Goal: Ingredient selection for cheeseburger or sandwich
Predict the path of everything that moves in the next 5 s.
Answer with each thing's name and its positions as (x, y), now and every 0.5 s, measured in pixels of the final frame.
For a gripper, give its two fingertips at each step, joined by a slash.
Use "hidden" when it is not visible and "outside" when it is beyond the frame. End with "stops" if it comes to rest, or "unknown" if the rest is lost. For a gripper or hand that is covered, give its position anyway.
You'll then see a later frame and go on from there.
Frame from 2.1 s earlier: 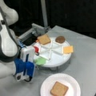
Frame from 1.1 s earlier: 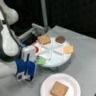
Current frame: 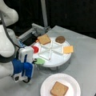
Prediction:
green lettuce leaf: (39, 61) (35, 63) (41, 68) (47, 73) (51, 77) (54, 80) (55, 83) (58, 86) (60, 87) (61, 88) (61, 88)
gripper: (36, 61)/(36, 61) (32, 63)/(32, 63) (35, 65)/(35, 64) (43, 73)/(43, 73) (48, 78)/(48, 77) (50, 80)/(50, 80) (52, 84)/(52, 83) (54, 86)/(54, 86) (57, 88)/(57, 88) (58, 88)/(58, 88) (58, 88)/(58, 88)

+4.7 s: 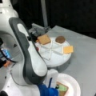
gripper: (58, 88)/(58, 88) (58, 89)/(58, 88) (57, 89)/(58, 88) (57, 89)/(57, 88) (56, 89)/(56, 88) (56, 90)/(57, 89) (58, 90)/(58, 88) (57, 94)/(59, 83) (55, 94)/(58, 81) (49, 89)/(54, 75) (48, 76)/(56, 63)

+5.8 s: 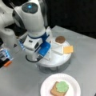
gripper: (39, 58)/(46, 49) (43, 53)/(49, 45) (44, 53)/(50, 44) (44, 54)/(51, 45) (45, 53)/(52, 45) (46, 52)/(53, 44) (46, 52)/(53, 44) (47, 52)/(54, 44) (48, 53)/(54, 46) (48, 55)/(54, 47) (49, 55)/(53, 48)

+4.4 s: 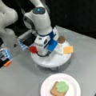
red tomato slice: (34, 50) (34, 50) (34, 53) (38, 56) (42, 60) (45, 62) stops
bread slice: hidden hidden (39, 42) (37, 45) (35, 49) (34, 52) (34, 52) (34, 52) (34, 52) (34, 52) hidden
brown burger patty: (60, 40) (60, 39) (56, 38) (50, 40) (44, 41) (40, 42) (39, 42) (39, 42) (39, 42) hidden hidden
yellow cheese slice: (68, 50) (68, 49) (67, 46) (64, 43) (60, 41) (57, 39) hidden (56, 39) stops
gripper: (48, 55)/(54, 47) (49, 55)/(53, 48) (51, 55)/(52, 47) (53, 53)/(50, 45) (55, 52)/(49, 46) (55, 51)/(49, 46) (55, 49)/(48, 43) (52, 40)/(47, 34) (44, 44)/(45, 36) (36, 50)/(44, 42) (30, 61)/(41, 52)

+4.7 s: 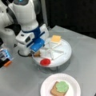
gripper: (34, 55)/(43, 47) (30, 63)/(41, 54) (32, 62)/(43, 53) (34, 65)/(43, 55) (36, 67)/(45, 56) (38, 69)/(45, 57) (39, 69)/(45, 57) (41, 69)/(45, 57) (41, 68)/(46, 56) stops

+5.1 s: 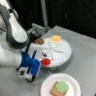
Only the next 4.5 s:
red tomato slice: (45, 62) (45, 62) (45, 62) (46, 62) (47, 62) (47, 62) (46, 62) (44, 62) (42, 63) (45, 69)
gripper: (41, 68)/(46, 56) (42, 68)/(46, 56) (42, 68)/(46, 56) (43, 66)/(46, 58) (45, 63)/(46, 61) (46, 62)/(46, 61) (45, 62)/(45, 61) (42, 61)/(43, 61) (40, 64)/(40, 63) (42, 68)/(42, 68)

